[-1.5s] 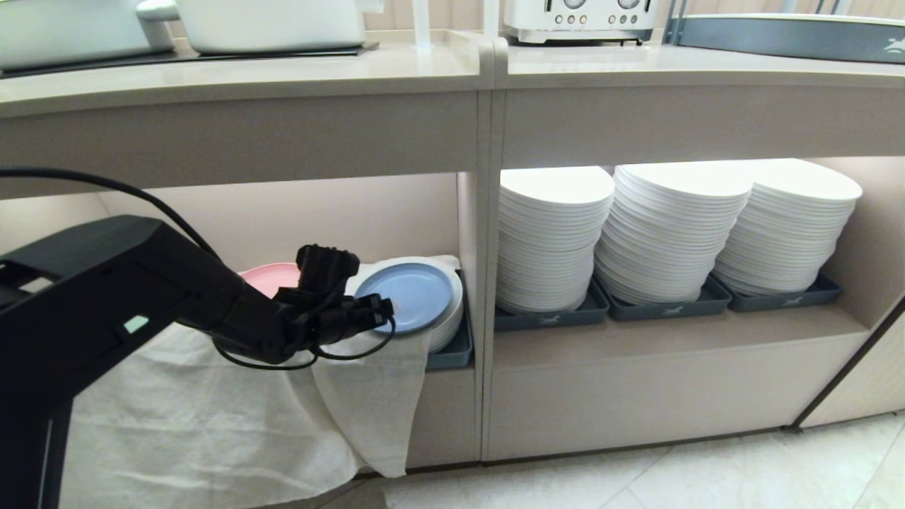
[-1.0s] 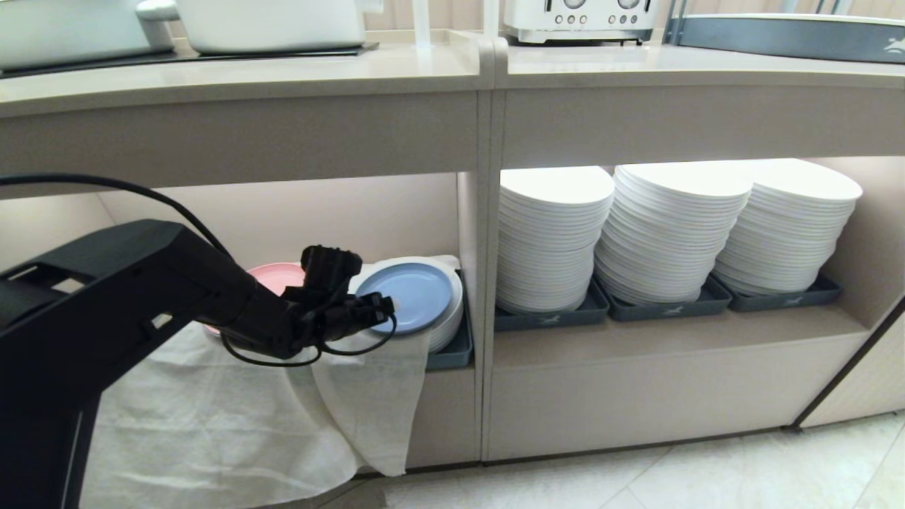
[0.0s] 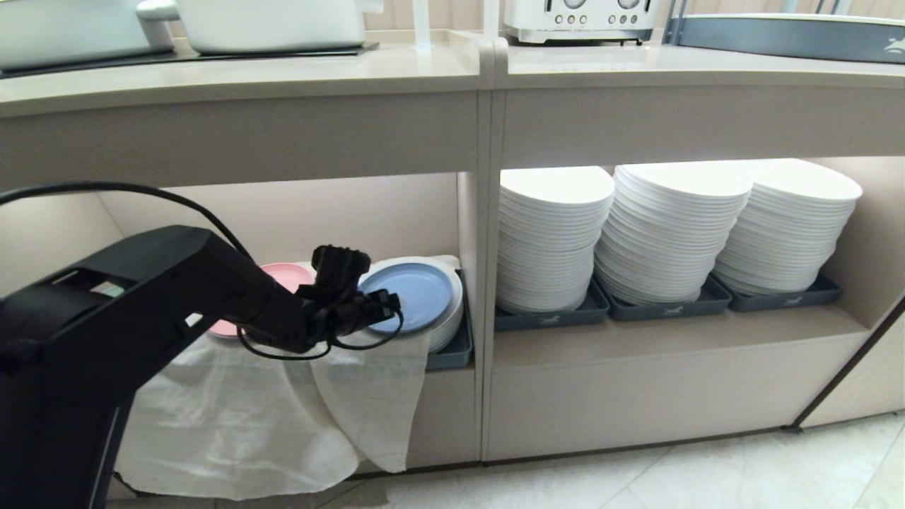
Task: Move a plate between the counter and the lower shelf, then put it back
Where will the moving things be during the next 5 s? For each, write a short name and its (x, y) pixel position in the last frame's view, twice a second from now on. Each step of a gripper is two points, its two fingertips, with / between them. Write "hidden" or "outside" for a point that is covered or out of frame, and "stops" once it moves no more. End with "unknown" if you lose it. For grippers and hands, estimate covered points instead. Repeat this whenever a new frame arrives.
blue plate: (403, 297) (405, 295) (407, 294) (409, 294) (413, 293) (417, 295) (413, 303) (410, 314) (396, 335) (379, 359) (359, 394)
robot's left gripper: (355, 317)/(402, 300) (358, 312)/(404, 295) (358, 316)/(404, 300) (358, 316)/(404, 300) (370, 311)/(386, 305) (374, 309)/(376, 308) (366, 318)/(369, 317) (358, 320)/(360, 319) (340, 343)/(343, 342) (320, 362)/(323, 361) (294, 388)/(297, 386)

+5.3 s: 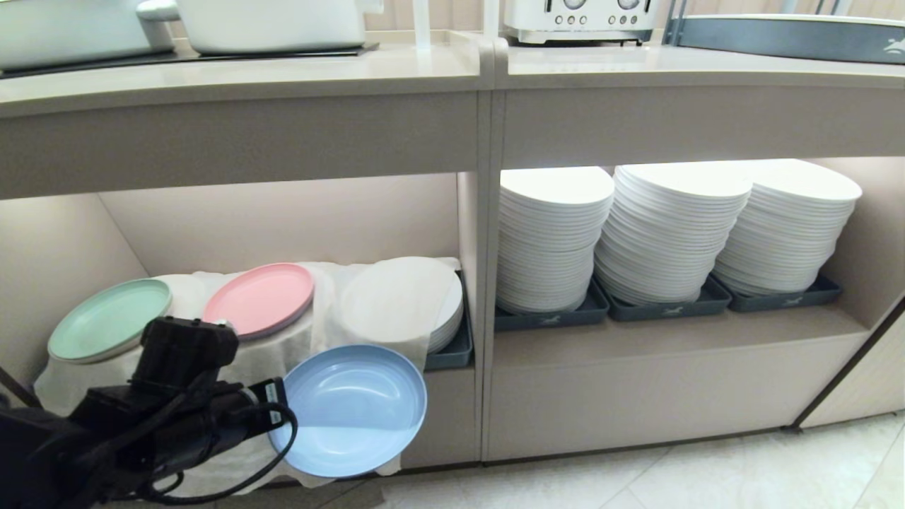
blue plate: (348, 410) (325, 438) (320, 449) stops
robot's left gripper: (278, 403)/(282, 401) (249, 434)/(253, 432) (234, 451)/(239, 449) stops

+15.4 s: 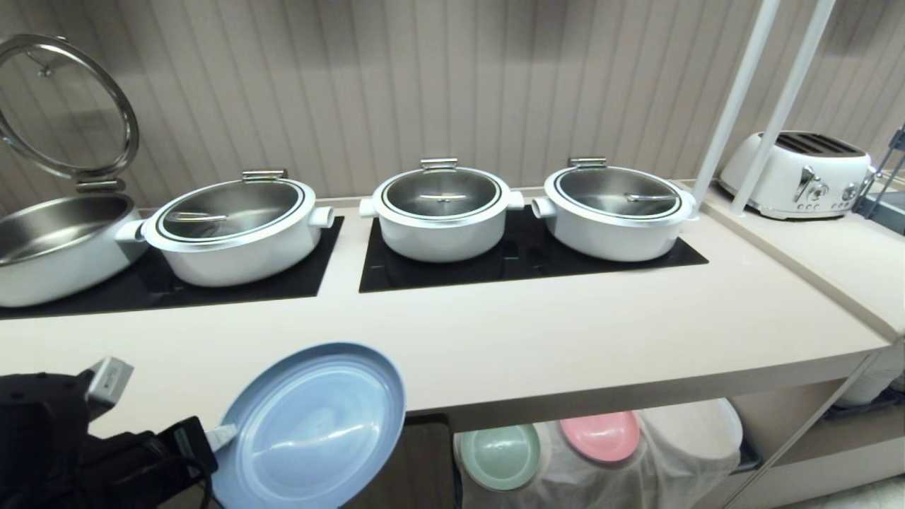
blue plate: (308, 428) (325, 395) (346, 358) (362, 338) (369, 332) (372, 326) stops
robot's left gripper: (228, 434)/(232, 432) (247, 398)/(251, 395) (280, 368)/(284, 365) (303, 341)/(307, 339) (311, 345)/(314, 343) (319, 340)/(322, 338) (319, 345)/(325, 341) (306, 348)/(337, 329) (302, 347)/(343, 321) (298, 342)/(344, 313) (295, 334)/(342, 303)

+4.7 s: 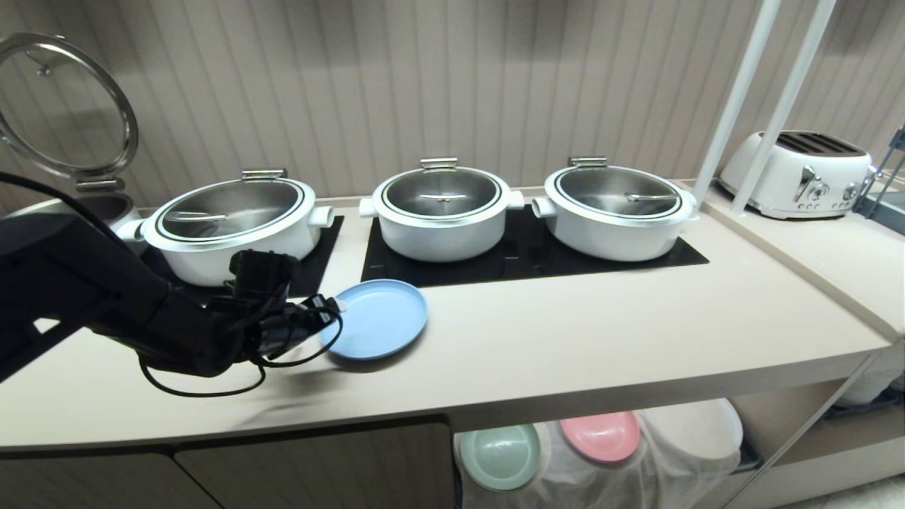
robot's left gripper: (297, 337)/(344, 307) (294, 336)/(342, 304) (308, 324)/(322, 315) (301, 332)/(303, 331) (289, 342)/(291, 341) (266, 351)/(268, 350) (232, 361)/(234, 360) (202, 401)/(204, 400) (149, 452)/(152, 452) (92, 505)/(95, 505) outside

